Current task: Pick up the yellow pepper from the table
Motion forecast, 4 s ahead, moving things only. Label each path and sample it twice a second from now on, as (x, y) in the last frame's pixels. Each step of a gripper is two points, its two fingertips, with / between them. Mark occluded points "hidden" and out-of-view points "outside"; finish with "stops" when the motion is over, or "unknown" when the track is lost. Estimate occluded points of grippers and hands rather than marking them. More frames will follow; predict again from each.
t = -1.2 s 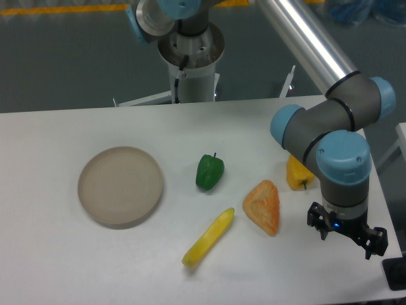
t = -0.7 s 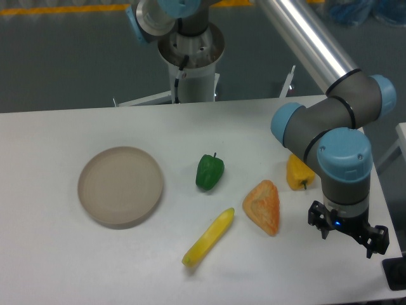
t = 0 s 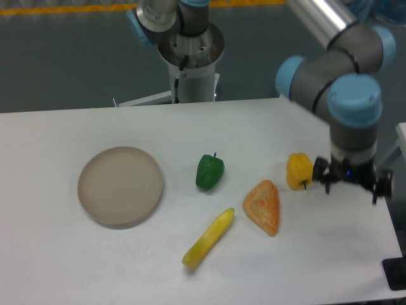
yellow bell pepper: (300, 171) (300, 171) (300, 171) (300, 171) (300, 171) (300, 171) (302, 172) (321, 169) (341, 163)
gripper: (373, 205)/(329, 194) (370, 132)/(333, 132) (341, 137)/(308, 135) (331, 158)/(297, 155) (321, 166)/(289, 167) (320, 168)/(288, 170) (312, 171)/(294, 172) (327, 169)/(311, 170) (356, 161)/(336, 160)

